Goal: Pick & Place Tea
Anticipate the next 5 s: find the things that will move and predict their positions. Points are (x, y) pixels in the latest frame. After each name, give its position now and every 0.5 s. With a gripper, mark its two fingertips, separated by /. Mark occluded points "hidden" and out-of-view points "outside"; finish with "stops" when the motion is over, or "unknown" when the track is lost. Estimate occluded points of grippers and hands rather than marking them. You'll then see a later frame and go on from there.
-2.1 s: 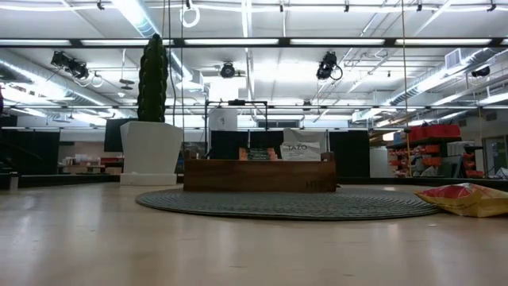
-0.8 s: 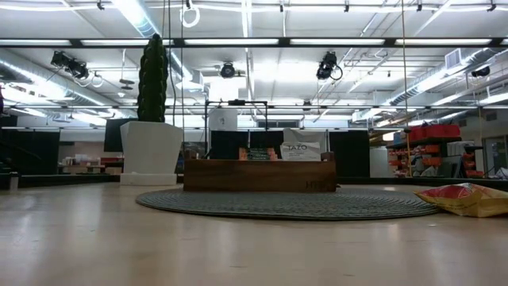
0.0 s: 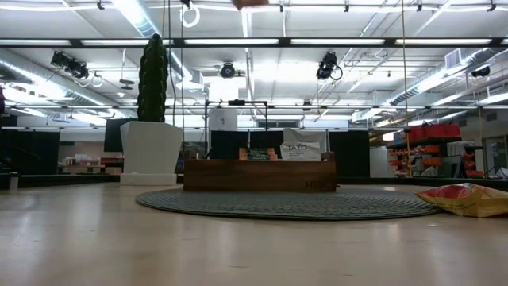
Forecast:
orange tea packet: (250, 1) (255, 75) (258, 110) (261, 145) (261, 157) (260, 164) stops
robot's left gripper: outside (249, 69)/(249, 69) (255, 128)/(255, 128) (258, 139)/(258, 139) (256, 153)/(256, 153) (254, 154)/(260, 148) (263, 110)/(269, 98) (261, 85)/(267, 72) (277, 59)/(282, 39) (295, 45)/(303, 18) (300, 50)/(308, 25)
robot's right gripper: outside outside (341, 9)/(354, 18) (342, 17)/(355, 23) (342, 18)/(355, 24) (341, 18)/(355, 25) (348, 37)/(357, 47) (392, 58)/(393, 60) (461, 104)/(462, 104) outside outside

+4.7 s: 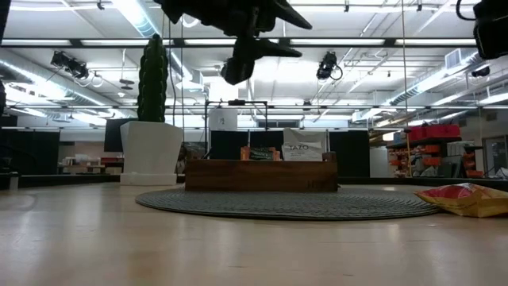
yellow and red tea packet: (468, 199) (468, 199) (468, 199) (476, 196) (484, 196) (441, 118) (396, 64) (359, 30) (336, 19) (326, 6) (320, 4)
robot's left gripper: (299, 54)/(308, 27) (300, 50)/(308, 26) (300, 50)/(308, 27) (299, 52)/(308, 30) (299, 52)/(308, 30) (304, 39)/(313, 16) (310, 29)/(317, 6) (313, 21)/outside (313, 20)/outside (314, 9)/outside (316, 6)/(316, 4)
robot's right gripper: outside outside outside outside outside (481, 127)/(481, 127) (424, 67)/(424, 67) (383, 39)/(383, 39) (355, 31)/(355, 31) outside outside

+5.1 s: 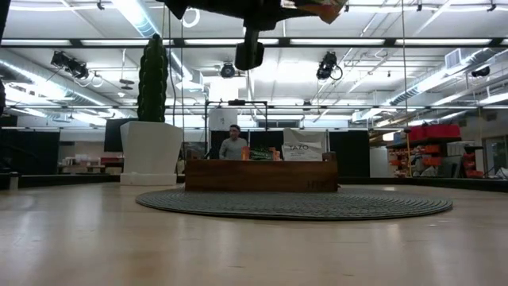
yellow and red tea packet: (319, 5) hidden hidden hidden hidden hidden hidden hidden hidden (312, 0) (287, 26)
robot's left gripper: (316, 10)/(317, 8) outside outside outside outside outside outside outside outside outside (286, 29)/(286, 29)
robot's right gripper: outside outside outside outside outside outside outside outside outside (326, 1)/(326, 1) (335, 19)/(338, 27)

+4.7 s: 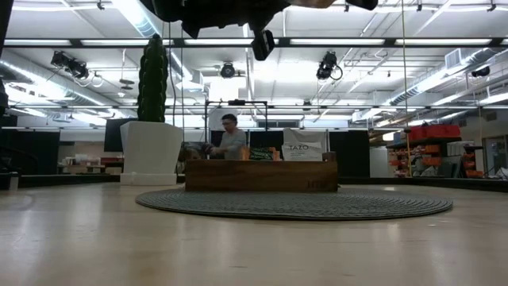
yellow and red tea packet: (311, 0) (271, 43) (240, 79) (217, 106) (220, 133) (220, 153) (215, 161) stops
robot's left gripper: outside (268, 46)/(268, 46) (232, 74)/(232, 74) (214, 97)/(214, 97) (215, 128)/(215, 128) (215, 150)/(215, 150) (212, 153)/(212, 151) (221, 131)/(223, 124) (223, 96)/(226, 87) (225, 88)/(228, 78) (225, 88)/(228, 78)
robot's right gripper: (324, 2)/(324, 2) (332, 23)/(338, 33) (316, 36)/(325, 42) (305, 66)/(312, 72) (309, 81)/(315, 85) (309, 82)/(315, 86) (310, 84)/(317, 88) (306, 83)/(311, 90) (327, 133)/(336, 140) (342, 161)/(355, 168) (336, 178)/(351, 186)

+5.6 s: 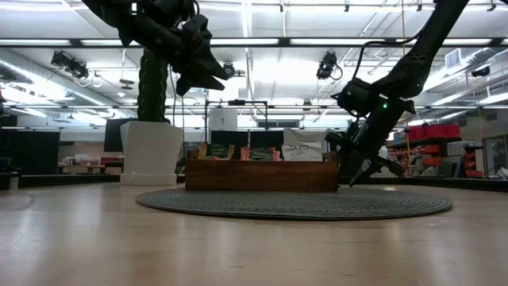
yellow and red tea packet: hidden hidden hidden hidden hidden hidden (335, 173) (322, 141) (296, 90) (274, 41) (274, 26)
robot's left gripper: (225, 88)/(228, 78) (225, 88)/(228, 78) (224, 89)/(228, 79) (224, 89)/(228, 79) (224, 89)/(228, 79) (224, 89)/(228, 79) (224, 89)/(228, 79) (227, 85)/(229, 77) (238, 66)/(239, 62) (244, 42)/(246, 45) (248, 23)/(252, 27)
robot's right gripper: (336, 180)/(349, 187) (332, 180)/(341, 186) (326, 166)/(329, 168) (331, 174)/(334, 170) (333, 191)/(335, 186) (336, 191)/(337, 191) (339, 170)/(339, 170) (328, 129)/(328, 129) (297, 69)/(297, 69) (286, 23)/(286, 23) (285, 11)/(285, 12)

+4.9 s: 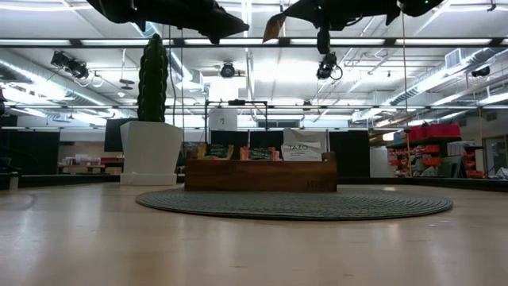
yellow and red tea packet: (274, 27) (275, 24) (272, 25) (269, 27) (260, 33) (251, 40) (238, 54) (219, 88) (216, 114) (216, 140) (216, 150)
robot's left gripper: (246, 22)/(250, 26) (259, 17)/(264, 21) (269, 21)/(274, 26) (270, 23)/(270, 23) (260, 19)/(260, 19) (249, 32)/(249, 32) (238, 49)/(238, 49) (216, 84)/(216, 84) (209, 114)/(209, 114) (213, 142)/(213, 142) (212, 144)/(212, 144)
robot's right gripper: (285, 12)/(285, 12) (285, 9)/(285, 9) (281, 12)/(281, 12) (280, 10)/(280, 10) (282, 1)/(282, 9) (283, 28)/(286, 42) (288, 46)/(292, 57) (290, 51)/(294, 61) (291, 55)/(296, 65) stops

